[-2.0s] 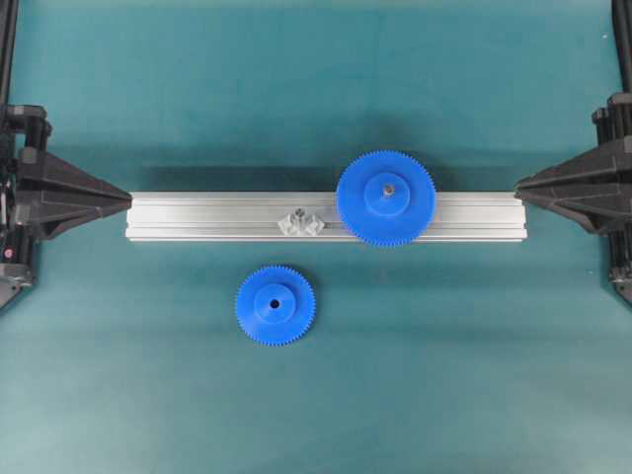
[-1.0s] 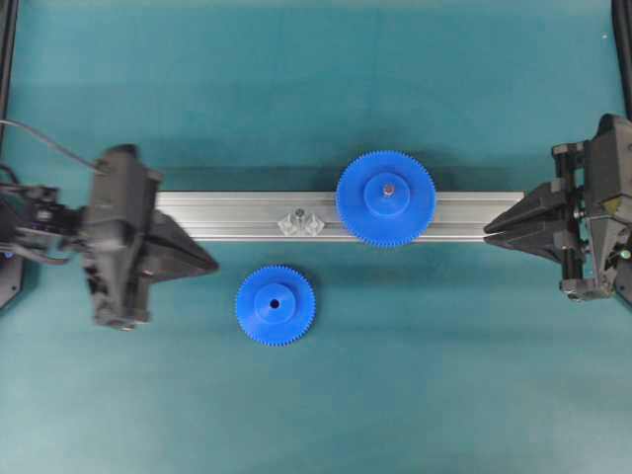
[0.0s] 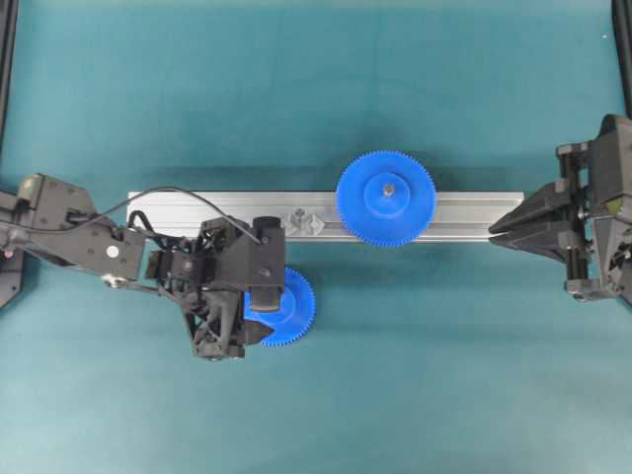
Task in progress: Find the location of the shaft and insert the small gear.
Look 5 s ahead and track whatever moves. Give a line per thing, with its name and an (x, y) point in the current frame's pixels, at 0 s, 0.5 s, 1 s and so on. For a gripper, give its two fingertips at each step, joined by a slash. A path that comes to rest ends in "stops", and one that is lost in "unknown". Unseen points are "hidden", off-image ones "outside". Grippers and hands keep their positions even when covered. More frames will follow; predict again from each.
small blue gear: (275, 305) (275, 305) (275, 305) (275, 307) (288, 272) (296, 219) (299, 216) stops
left gripper: (274, 276)/(274, 331) (279, 277)/(279, 332) (279, 282)/(279, 328) (278, 284)/(278, 327) (291, 247)/(290, 288) (297, 194)/(296, 236) (303, 192)/(302, 234) stops
right gripper: (489, 230)/(489, 239) (500, 228)/(500, 237) (504, 228)/(504, 237) (506, 228)/(506, 237) (509, 227)/(509, 236) (514, 216)/(514, 225) (517, 213)/(517, 222) (519, 210)/(519, 219) stops

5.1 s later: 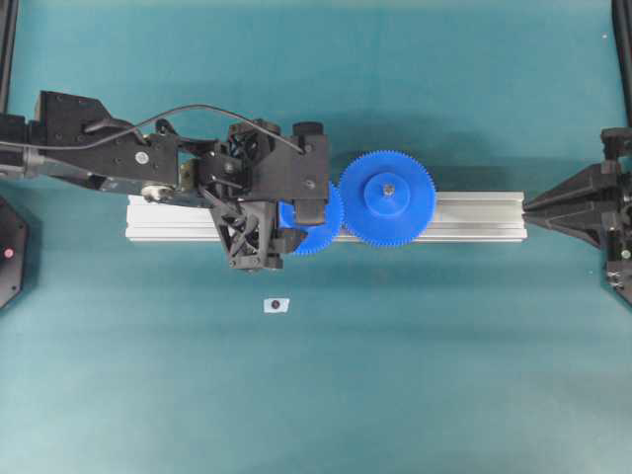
left gripper: (304, 192)/(304, 235) (302, 191)/(301, 235) (295, 189)/(293, 235) (300, 186)/(299, 225) (297, 194)/(296, 200) (299, 199)/(299, 205) (285, 183)/(285, 189) (252, 206)/(252, 211) (218, 210)/(218, 215) (186, 212)/(186, 217) (171, 217)/(171, 222)

